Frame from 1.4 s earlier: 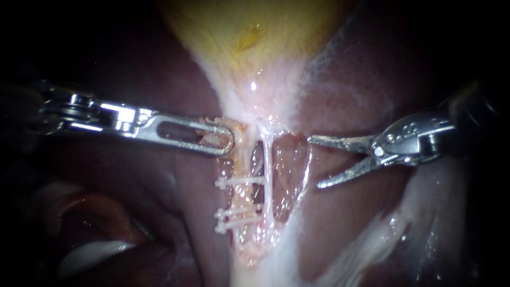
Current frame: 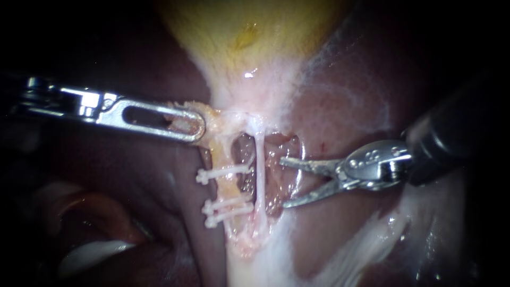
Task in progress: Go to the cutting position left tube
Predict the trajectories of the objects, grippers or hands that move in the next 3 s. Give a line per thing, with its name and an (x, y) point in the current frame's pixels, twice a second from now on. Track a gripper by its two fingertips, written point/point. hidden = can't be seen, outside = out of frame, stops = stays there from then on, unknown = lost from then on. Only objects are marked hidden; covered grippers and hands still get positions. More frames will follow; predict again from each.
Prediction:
right gripper: (280, 161)/(283, 205) (250, 173)/(251, 215) (236, 181)/(231, 218) (235, 182)/(223, 215) (233, 182)/(210, 213) (225, 183)/(197, 211) (216, 183)/(183, 210)

